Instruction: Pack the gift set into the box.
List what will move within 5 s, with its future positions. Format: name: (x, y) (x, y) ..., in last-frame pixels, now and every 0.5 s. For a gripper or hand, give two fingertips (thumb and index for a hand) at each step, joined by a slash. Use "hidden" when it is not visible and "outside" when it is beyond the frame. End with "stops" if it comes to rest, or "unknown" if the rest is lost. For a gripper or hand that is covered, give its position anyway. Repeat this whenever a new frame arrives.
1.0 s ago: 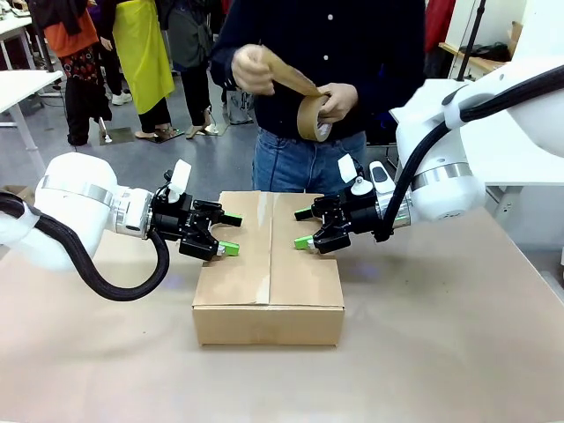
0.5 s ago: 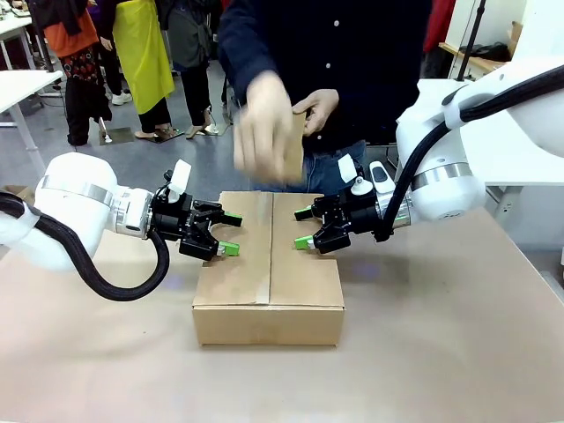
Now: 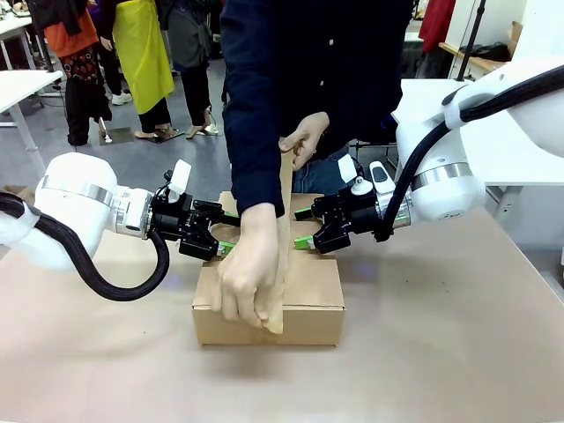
roll of brown packing tape: (283, 158) (281, 160) (279, 162) (277, 164) (276, 163) (279, 166) (279, 172) (279, 178) (286, 183) (323, 184) (338, 188)
hand on the left: (268, 316)/(259, 326) (284, 314)/(266, 329) (300, 312)/(274, 332) (312, 296)/(280, 327) (306, 235)/(283, 285) (302, 205)/(283, 250) (301, 195)/(282, 237) (300, 186)/(281, 224) (297, 180)/(278, 212) (286, 188)/(269, 203) outside
hand on the right: (280, 148)/(293, 168) (278, 152)/(292, 172) (276, 157)/(290, 176) (274, 160)/(287, 179) (270, 161)/(286, 179) (276, 165)/(289, 181) (277, 169)/(287, 184) (278, 172)/(285, 187) (284, 175)/(290, 189) (310, 179)/(327, 188) outside

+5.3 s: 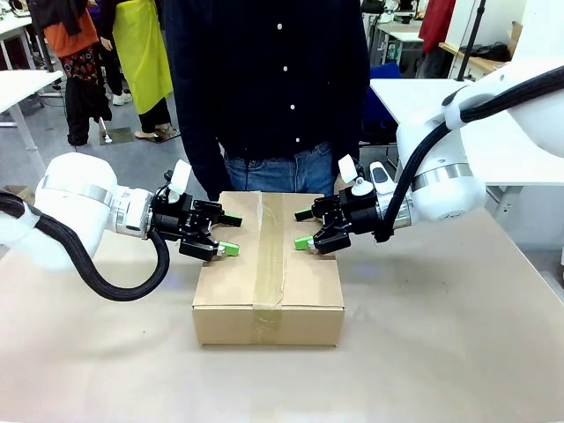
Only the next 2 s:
robot's left gripper: (239, 251)/(242, 223) (239, 251)/(242, 223) (234, 248)/(240, 218) (108, 232)/(117, 203) (94, 234)/(100, 207)
robot's right gripper: (296, 219)/(295, 243) (296, 219)/(295, 243) (301, 212)/(301, 236) (438, 203)/(445, 223) (458, 212)/(464, 230)

